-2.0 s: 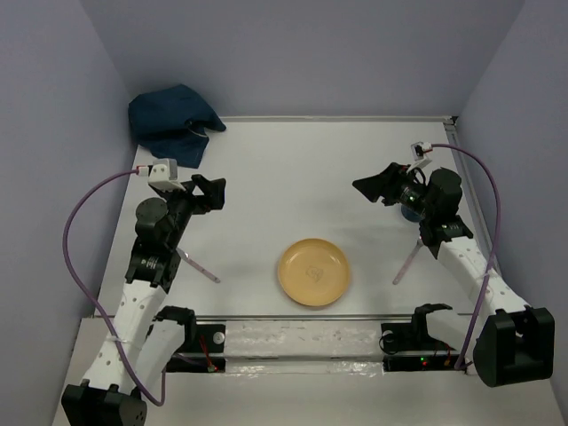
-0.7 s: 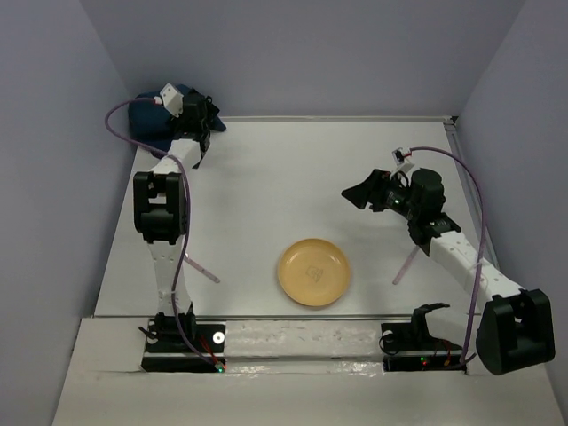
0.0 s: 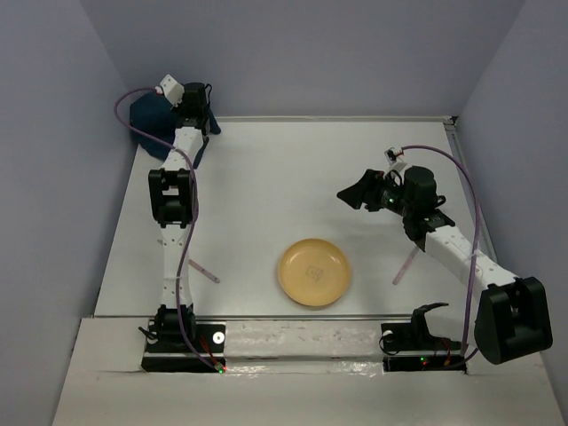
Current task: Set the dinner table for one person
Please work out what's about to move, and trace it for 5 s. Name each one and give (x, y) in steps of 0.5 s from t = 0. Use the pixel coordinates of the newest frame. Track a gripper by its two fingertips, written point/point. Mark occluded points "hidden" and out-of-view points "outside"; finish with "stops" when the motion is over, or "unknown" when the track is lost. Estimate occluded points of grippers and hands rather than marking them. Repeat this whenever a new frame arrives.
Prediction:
dark blue placemat: (172, 125) (217, 131) (229, 136) (227, 160) (218, 160) (218, 160) (218, 160) (220, 160) (228, 157) (241, 152) (259, 151)
robot's left gripper: (193, 108)/(193, 107) (236, 99)/(236, 99) (250, 49)/(254, 50) (234, 144)/(261, 147) (226, 187)/(251, 180) (222, 204)/(239, 192) (221, 208)/(235, 194) (206, 213)/(220, 194) (204, 194)/(218, 174) (208, 173)/(208, 173) (195, 149)/(195, 149)
robot's right gripper: (337, 194)/(349, 194) (336, 193)/(351, 193) (343, 187)/(362, 186) (347, 189)/(361, 189) (333, 193)/(345, 193) (301, 184)/(316, 193) (279, 162)/(289, 180) (280, 166)/(280, 166) (286, 150)/(286, 150) (294, 139)/(294, 139) (310, 128)/(310, 128)

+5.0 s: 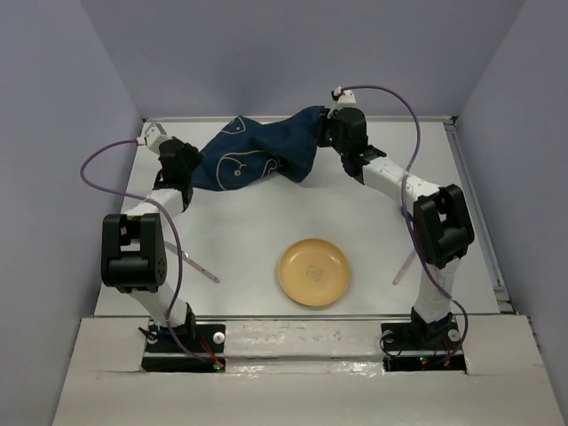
dark blue placemat: (259, 151) (275, 167) (284, 167) (285, 172) (286, 175) (287, 179) (293, 185) (296, 193) stops
robot's left gripper: (195, 149)/(195, 149) (194, 191)/(208, 175) (196, 187)/(208, 176) (198, 188)/(205, 182) (203, 184)/(203, 184) (212, 206)/(212, 206) (215, 221)/(215, 221) (215, 231)/(219, 228) (209, 220)/(222, 212) (210, 233)/(225, 224) (214, 232)/(223, 226)
robot's right gripper: (310, 128)/(310, 128) (298, 102)/(298, 102) (327, 120)/(327, 120) (329, 143)/(352, 145) (337, 205)/(357, 208) (352, 204)/(352, 204) (367, 201)/(367, 201) (366, 213)/(371, 214) (337, 221)/(351, 222) (339, 256)/(352, 256) (337, 260)/(346, 260)

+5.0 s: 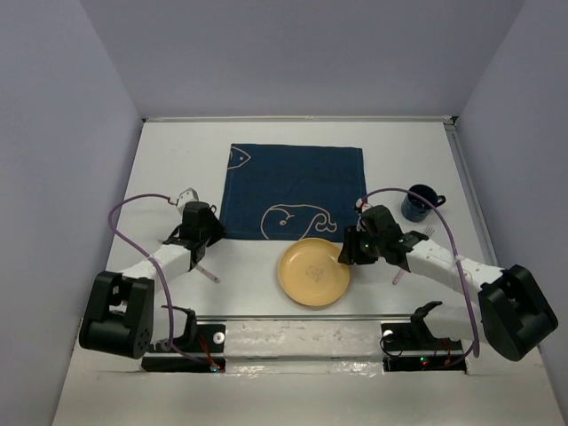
yellow plate: (314, 272) (314, 272) (309, 271) (303, 260) (285, 191) stops
dark blue mug: (420, 202) (420, 202) (420, 202) (420, 202) (420, 202) hidden (420, 202) (420, 202) (420, 206) (388, 165) (355, 154)
robot's left gripper: (214, 232)/(223, 226) (220, 231)/(220, 231) (219, 238)/(226, 235) (200, 202)/(225, 190) (198, 190)/(229, 190) (205, 193)/(236, 196) (206, 193)/(237, 196) (210, 194)/(240, 198) stops
robot's right gripper: (337, 260)/(346, 260) (337, 261)/(344, 260) (340, 261)/(340, 261) (335, 248)/(335, 248) (317, 187)/(317, 187) (316, 182)/(316, 182) (321, 178)/(337, 182) (402, 188)/(418, 197) (410, 198)/(410, 198) (380, 159)/(380, 159) (336, 146)/(336, 146)

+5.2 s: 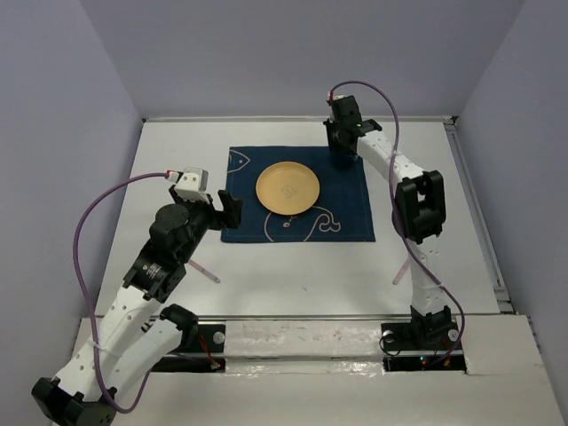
pink-handled knife: (189, 261) (189, 261) (189, 261) (189, 261) (189, 261) (189, 261) (189, 261) (203, 247) (301, 170) (327, 186) (330, 191)
robot's left gripper: (210, 195)/(241, 199) (210, 195)/(241, 199) (205, 194)/(237, 196) (191, 193)/(223, 191) (136, 208)/(167, 189) (125, 216)/(154, 193) (128, 210)/(157, 189) (130, 206)/(160, 189) (147, 204)/(178, 196) (154, 204)/(185, 198) (162, 201)/(193, 195)
robot's right gripper: (335, 147)/(335, 147) (329, 152)/(338, 150) (320, 142)/(344, 139) (284, 185)/(305, 178) (215, 244)/(224, 235) (197, 274)/(204, 261) (200, 272)/(202, 269) (210, 257)/(210, 257) (303, 180)/(303, 180) (331, 192)/(331, 192) (333, 199)/(333, 199)

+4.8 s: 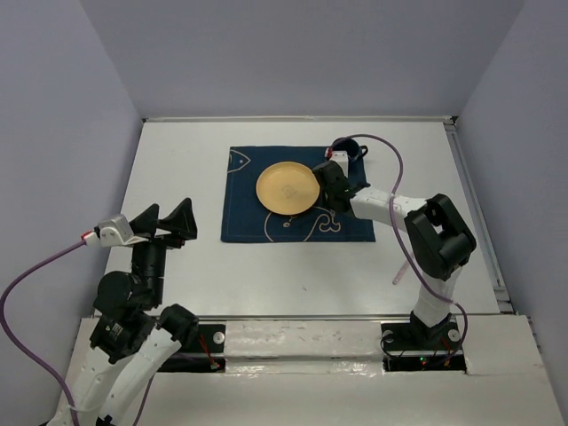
pink-handled fork: (414, 255) (414, 255) (414, 255) (414, 255) (394, 236) (315, 183) (245, 190) (242, 193) stops
robot's left gripper: (157, 202)/(189, 197) (163, 200)/(194, 195) (177, 201)/(209, 202) (182, 207)/(211, 212) (180, 208)/(209, 213) (180, 205)/(211, 207) (180, 203)/(212, 203) (181, 203)/(213, 203) (182, 203)/(214, 203) (182, 203)/(214, 203) (175, 203)/(208, 201)
robot's right gripper: (333, 197)/(333, 197) (327, 203)/(339, 202) (373, 215)/(383, 220) (406, 255)/(416, 265) (407, 257)/(407, 257) (297, 178)/(297, 178) (246, 195)/(246, 195) (244, 198)/(244, 198) (244, 200)/(244, 200) (238, 200)/(249, 201) (239, 183)/(252, 183)

